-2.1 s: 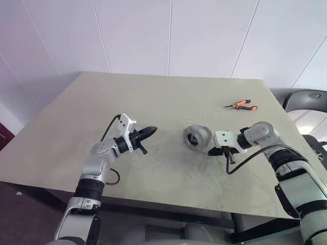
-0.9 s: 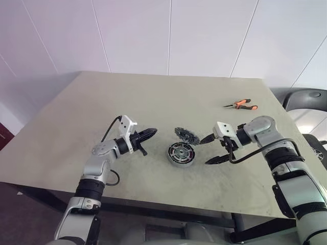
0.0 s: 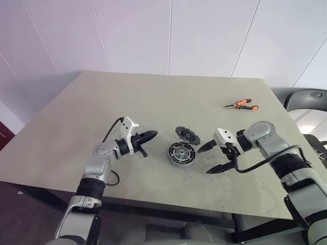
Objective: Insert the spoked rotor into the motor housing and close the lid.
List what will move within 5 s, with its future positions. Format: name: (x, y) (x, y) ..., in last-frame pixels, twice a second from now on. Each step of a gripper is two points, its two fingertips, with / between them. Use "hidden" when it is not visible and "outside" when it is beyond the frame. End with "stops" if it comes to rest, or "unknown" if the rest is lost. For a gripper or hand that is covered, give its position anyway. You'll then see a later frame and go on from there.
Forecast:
round grey motor housing with lid: (183, 150) (183, 150) (183, 149) (183, 149) (183, 148) (183, 145) (179, 144) (176, 144) (176, 145) stops
left gripper: (158, 132)/(156, 131) (157, 132)/(156, 131) (157, 132)/(156, 131) (157, 133)/(155, 132) (157, 134)/(155, 133) (156, 135)/(155, 134) (156, 135)/(155, 134) (156, 136)/(154, 135) (155, 136)/(154, 135) (148, 125)/(146, 124) (140, 114)/(138, 113)
right gripper: (206, 173)/(197, 152) (207, 172)/(198, 151) (191, 175)/(181, 153) (175, 176)/(164, 153) (182, 167)/(173, 146) (192, 162)/(187, 143) (185, 155)/(185, 142) (184, 157)/(183, 143) (192, 157)/(189, 143) (180, 146)/(180, 134) (169, 136)/(171, 124)

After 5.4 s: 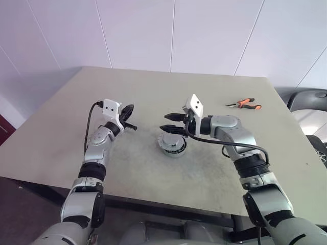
left gripper: (134, 105)/(132, 105) (135, 105)/(133, 105) (147, 118)/(145, 117) (147, 119)/(145, 118) (148, 120)/(147, 119) (148, 121)/(147, 120) (150, 122)/(149, 121) stops
right gripper: (159, 127)/(164, 116) (159, 129)/(160, 125) (158, 136)/(164, 124) (159, 145)/(167, 129) (164, 146)/(170, 134) (165, 146)/(170, 133) (167, 147)/(172, 133) (169, 148)/(174, 135) stops

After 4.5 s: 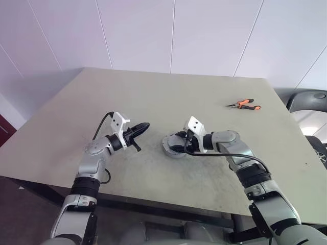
left gripper: (150, 124)/(149, 122) (150, 124)/(149, 123) (150, 124)/(149, 123) (152, 124)/(150, 123) (153, 124)/(152, 123) (166, 128)/(165, 127) (177, 135)/(175, 134) (181, 137)/(180, 136) (184, 140)/(182, 138) (184, 140)/(182, 138) (185, 144)/(183, 143)
right gripper: (169, 148)/(174, 134) (169, 147)/(174, 134) (169, 147)/(174, 133) (170, 147)/(175, 133) (171, 147)/(176, 134) (172, 148)/(177, 134) (172, 148)/(177, 134) (171, 151)/(178, 135) (172, 148)/(179, 135) (175, 145)/(184, 135) (183, 142)/(193, 137)

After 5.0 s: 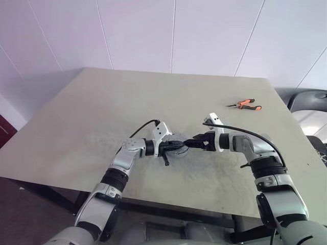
left gripper: (185, 144)/(183, 143) (176, 128)/(174, 127) (170, 128)/(169, 127) (155, 127)/(153, 126) (153, 126)/(151, 125) (154, 126)/(152, 125) (155, 127)/(153, 126) (156, 127)/(154, 126) (156, 127)/(154, 126) (157, 128)/(156, 127) (160, 128)/(159, 127)
right gripper: (183, 142)/(193, 137) (180, 143)/(190, 137) (172, 129)/(181, 117) (165, 144)/(174, 129) (165, 146)/(174, 132) (166, 145)/(174, 133) (169, 145)/(176, 133) stops

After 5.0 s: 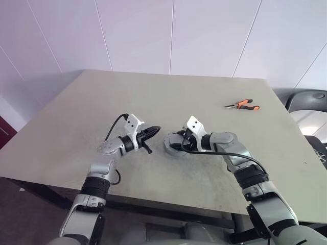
round grey motor housing with lid: (177, 144) (177, 144) (177, 144) (176, 144) (176, 144) (174, 144) (173, 144) (169, 143) (165, 143) stops
left gripper: (160, 128)/(159, 127) (172, 130)/(171, 129) (181, 134)/(179, 132) (182, 137)/(181, 135) (183, 139)/(181, 137) (181, 138)/(179, 136) (176, 135)/(174, 134) (177, 135)/(175, 133) (176, 129)/(174, 128) (173, 127)/(171, 126) (170, 126)/(168, 125)
right gripper: (169, 145)/(176, 133) (169, 145)/(176, 133) (169, 144)/(177, 133) (171, 138)/(181, 128) (179, 137)/(190, 130) (179, 149)/(189, 145) (172, 148)/(181, 148) (166, 142)/(172, 146) (168, 142)/(173, 145) (168, 141)/(173, 144) (166, 140)/(172, 144)

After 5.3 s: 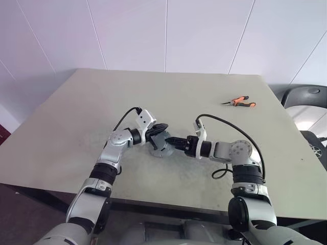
round grey motor housing with lid: (162, 143) (162, 141) (163, 139) (165, 137) (169, 136) (171, 134) (171, 134) (172, 123) (173, 114) (167, 114) (163, 114)
left gripper: (168, 125)/(167, 124) (168, 125)/(167, 124) (170, 126)/(168, 125) (169, 127)/(167, 126) (167, 128)/(165, 127) (166, 130)/(165, 128) (166, 129)/(164, 128) (158, 125)/(157, 124) (159, 118)/(152, 114) (162, 114)/(157, 115) (165, 111)/(159, 115)
right gripper: (165, 140)/(171, 144) (165, 137)/(171, 141) (166, 134)/(171, 138) (167, 132)/(172, 136) (170, 129)/(175, 133) (172, 126)/(176, 130) (171, 125)/(175, 130) (174, 115)/(177, 120) (176, 106)/(179, 112) (171, 105)/(175, 111) (169, 105)/(172, 111)

